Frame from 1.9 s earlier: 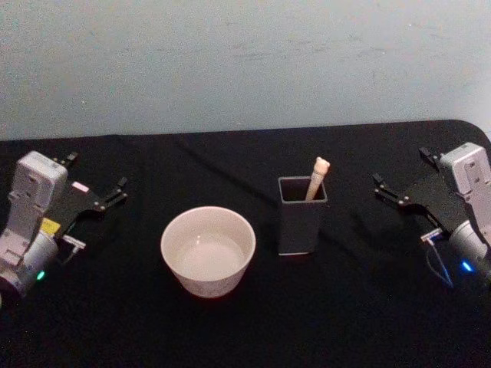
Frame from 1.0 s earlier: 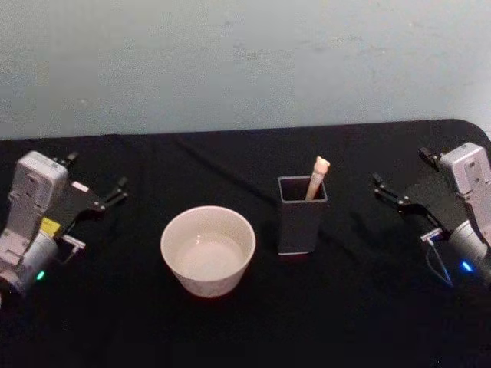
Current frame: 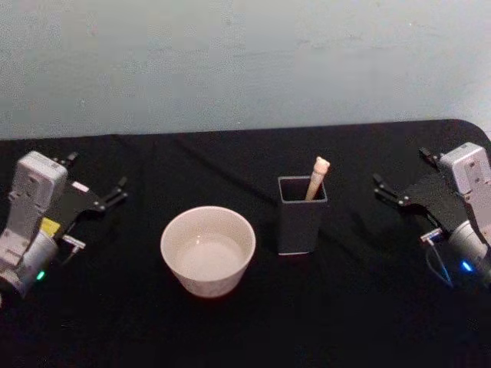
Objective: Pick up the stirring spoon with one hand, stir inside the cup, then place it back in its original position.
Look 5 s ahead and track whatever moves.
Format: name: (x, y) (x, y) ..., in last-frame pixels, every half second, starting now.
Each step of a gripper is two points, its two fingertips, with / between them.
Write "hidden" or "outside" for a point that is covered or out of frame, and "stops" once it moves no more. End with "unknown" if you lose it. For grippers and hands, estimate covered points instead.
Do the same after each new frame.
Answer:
metal spoon with beige handle: (310, 198) (310, 198) (310, 198) (310, 198) (310, 198) (310, 198) (310, 198) (310, 198) (310, 198) (308, 190) (309, 162)
robot's right gripper: (379, 178)/(423, 153) (379, 178)/(423, 153) (367, 176)/(410, 152) (339, 188)/(374, 165) (314, 183)/(346, 160) (299, 179)/(330, 155) (300, 178)/(330, 156) (306, 173)/(324, 159) (313, 169)/(320, 164) (311, 164)/(318, 158) (314, 131)/(322, 123)

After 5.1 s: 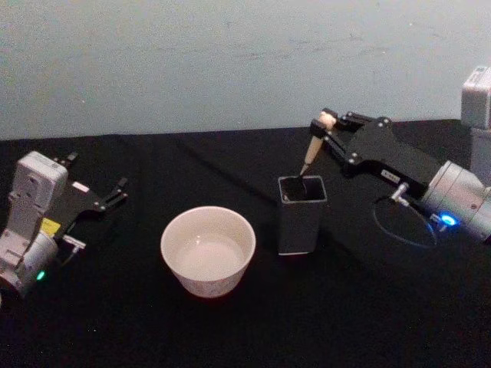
metal spoon with beige handle: (310, 156) (308, 129) (264, 155) (226, 181) (214, 207) (211, 220) (225, 217) (225, 234) (207, 236) (211, 222) (227, 220)
robot's right gripper: (317, 124)/(325, 116) (317, 94)/(325, 85) (262, 112)/(269, 102) (225, 154)/(230, 143) (208, 183)/(213, 172) (201, 198)/(206, 187) (216, 194)/(221, 183) (222, 211)/(227, 199) (196, 217)/(201, 205) (203, 196)/(208, 185) (220, 195)/(225, 184)

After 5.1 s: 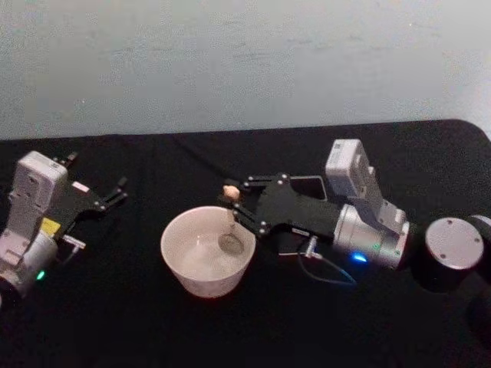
metal spoon with beige handle: (231, 220) (217, 251) (213, 232) (214, 220) (225, 225) (226, 231) (210, 223) (219, 216) (233, 223) (214, 251) (202, 225)
robot's right gripper: (224, 198)/(229, 187) (209, 229)/(213, 217) (194, 209)/(200, 197) (207, 197)/(212, 186) (223, 197)/(229, 187) (216, 223)/(221, 211) (197, 201)/(203, 191) (212, 192)/(217, 182) (226, 200)/(232, 189) (208, 228)/(213, 216) (194, 201)/(199, 190)

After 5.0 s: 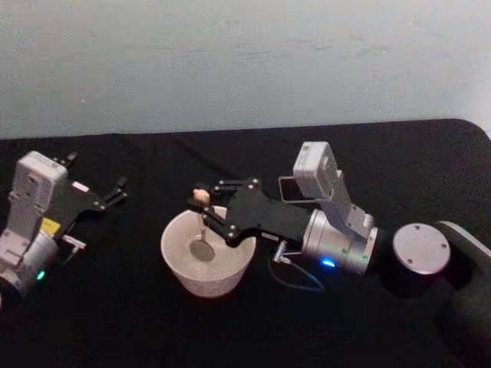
metal spoon with beige handle: (202, 225) (217, 218) (227, 188) (272, 145) (308, 133) (319, 153) (313, 171) (307, 188) (302, 202) (302, 202) (306, 202)
robot's right gripper: (194, 201)/(199, 190) (210, 193)/(216, 183) (225, 160)/(232, 149) (275, 105)/(282, 94) (317, 104)/(325, 93) (325, 125)/(333, 115) (315, 142)/(322, 132) (304, 164)/(312, 155) (302, 177)/(309, 169) (299, 178)/(310, 167) (291, 186)/(316, 158)

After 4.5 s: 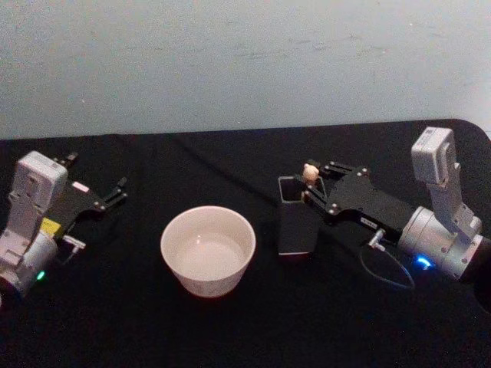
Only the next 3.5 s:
metal spoon with beige handle: (302, 202) (306, 202) (310, 202) (315, 202) stops
robot's right gripper: (299, 178)/(310, 167) (291, 186)/(316, 158) (289, 177)/(323, 141) (341, 108)/(387, 82) (339, 165)/(380, 145) stops

